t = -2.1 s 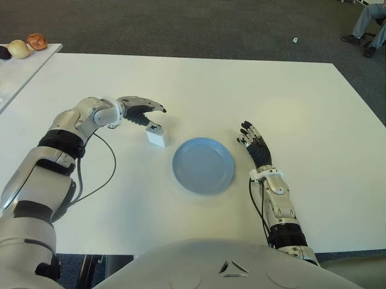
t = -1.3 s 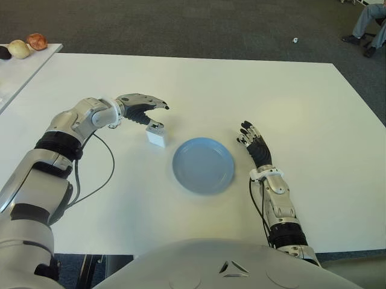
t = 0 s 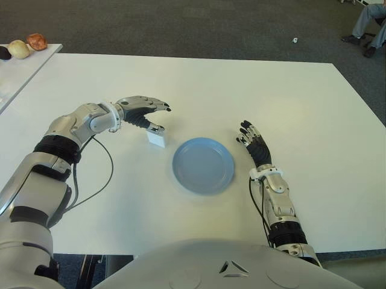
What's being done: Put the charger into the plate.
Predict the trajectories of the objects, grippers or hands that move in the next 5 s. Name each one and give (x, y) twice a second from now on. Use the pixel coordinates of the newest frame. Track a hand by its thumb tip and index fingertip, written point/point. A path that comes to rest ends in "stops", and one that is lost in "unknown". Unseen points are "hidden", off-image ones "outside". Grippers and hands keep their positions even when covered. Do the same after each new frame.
left robot hand: (163, 129)/(170, 110) (162, 132)/(168, 112) (160, 134)/(166, 115) (159, 137)/(165, 118) (159, 139)/(165, 120) (160, 139)/(166, 120) (160, 140)/(166, 121) (159, 140)/(166, 121) (157, 141)/(162, 125) (154, 141)/(161, 124) (153, 141)/(162, 124)

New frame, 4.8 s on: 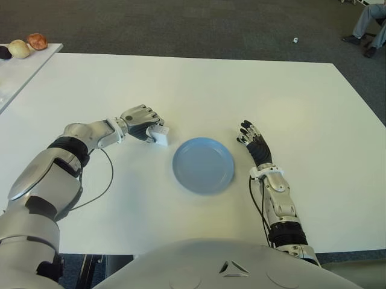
left robot hand: (154, 141)/(162, 124) (153, 141)/(164, 125) (155, 138)/(165, 121) (161, 129)/(167, 109) (163, 122)/(168, 101) (164, 120)/(168, 99) (163, 125)/(168, 104) (161, 136)/(168, 111) (161, 139)/(168, 114) (160, 142)/(169, 117) (160, 144)/(169, 119)

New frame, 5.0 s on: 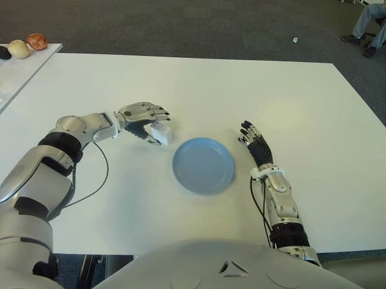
left robot hand: (160, 144)/(169, 119) (164, 144)/(175, 119) (168, 144)/(179, 117) (169, 144)/(182, 117) (173, 144)/(173, 126) (171, 146)/(170, 128) (169, 144)/(169, 125) (168, 143)/(165, 125) (167, 146)/(165, 126) (168, 147)/(166, 128) (168, 149)/(166, 129)

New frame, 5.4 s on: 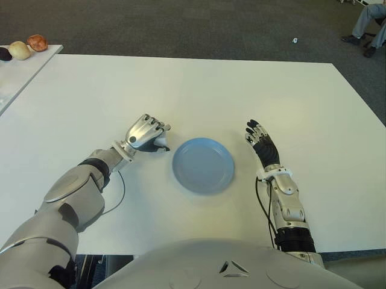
white charger: (158, 138) (159, 139) (162, 132) (165, 120) (167, 118) (170, 117) (179, 122) (184, 131) (187, 135) (191, 140) (194, 145)
left robot hand: (169, 150)/(167, 129) (169, 151)/(168, 131) (173, 144)/(173, 122) (176, 134)/(176, 110) (178, 131)/(179, 107) (181, 131)/(182, 107) (189, 137)/(192, 112) (194, 146)/(198, 120) (196, 151)/(202, 126) (199, 156)/(206, 131) (202, 162)/(209, 137)

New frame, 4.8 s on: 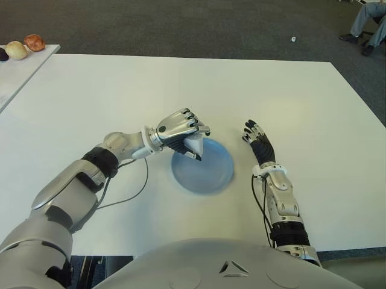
white charger: (193, 143) (197, 153) (200, 162) stops
left robot hand: (201, 160)/(208, 134) (199, 168)/(215, 140) (197, 173)/(221, 139) (199, 173)/(222, 137) (200, 165)/(220, 129) (202, 153)/(217, 116) (195, 124)/(198, 93) (187, 111)/(183, 83) (179, 110)/(172, 85) (173, 121)/(163, 99) (169, 135)/(156, 115)

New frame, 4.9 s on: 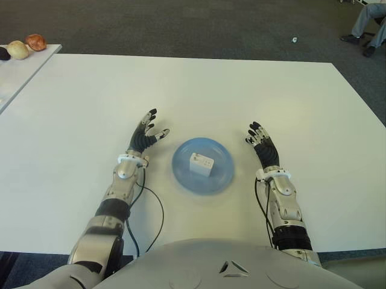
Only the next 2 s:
left robot hand: (169, 131)/(156, 111) (168, 138)/(154, 118) (165, 138)/(150, 118) stops
right robot hand: (246, 140)/(249, 131) (251, 140)/(254, 131) (255, 139)/(257, 129) stops

